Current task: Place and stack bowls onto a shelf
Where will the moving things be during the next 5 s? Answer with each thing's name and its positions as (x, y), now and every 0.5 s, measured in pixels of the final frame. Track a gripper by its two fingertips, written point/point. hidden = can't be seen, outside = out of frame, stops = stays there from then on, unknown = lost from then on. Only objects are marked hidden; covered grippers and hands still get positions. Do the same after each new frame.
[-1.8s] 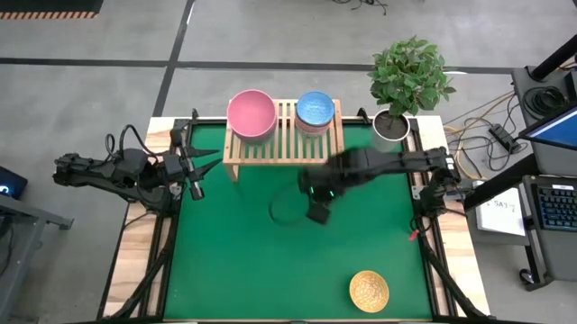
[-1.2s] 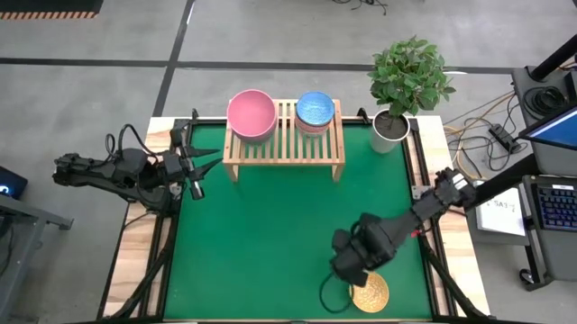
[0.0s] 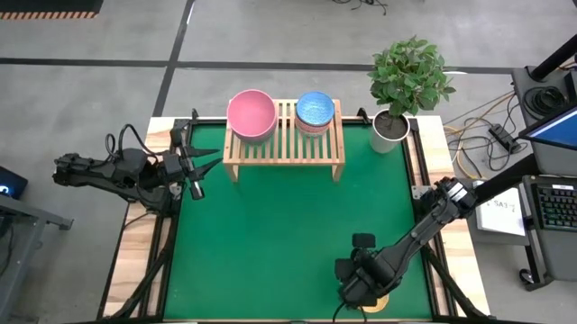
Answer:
yellow patterned bowl: (369, 292) (369, 291) (369, 293) (369, 293) (369, 293) (357, 252) (337, 184) (316, 115) (313, 102) stops
robot's right gripper: (356, 273)/(356, 263) (364, 271)/(362, 263) (359, 277)/(358, 269) (359, 278)/(358, 272) (360, 279)/(360, 273) (356, 276)/(356, 276) (316, 226)/(316, 226) (320, 110)/(320, 110) (335, 96)/(335, 96) (331, 99)/(332, 99) (331, 99)/(332, 99)

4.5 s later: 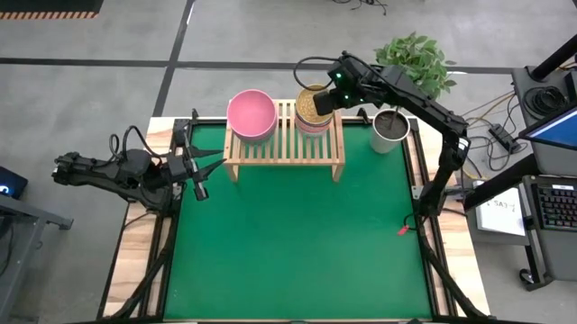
robot's left gripper: (224, 151)/(226, 158) (224, 151)/(226, 158) (224, 151)/(226, 158) (224, 151)/(226, 158) (225, 152)/(227, 159) (224, 153)/(226, 159) (235, 192)/(234, 198) (228, 191)/(227, 197) (218, 191)/(217, 196) (223, 194)/(222, 199) (220, 166)/(222, 170)
robot's right gripper: (331, 99)/(332, 99) (331, 99)/(332, 99) (330, 100)/(333, 99) (324, 95)/(332, 92) (302, 118)/(304, 115) (293, 179)/(293, 178) (327, 195)/(327, 194) (352, 190)/(352, 190) (362, 188)/(362, 188) (364, 191)/(364, 191) (368, 190)/(368, 190)

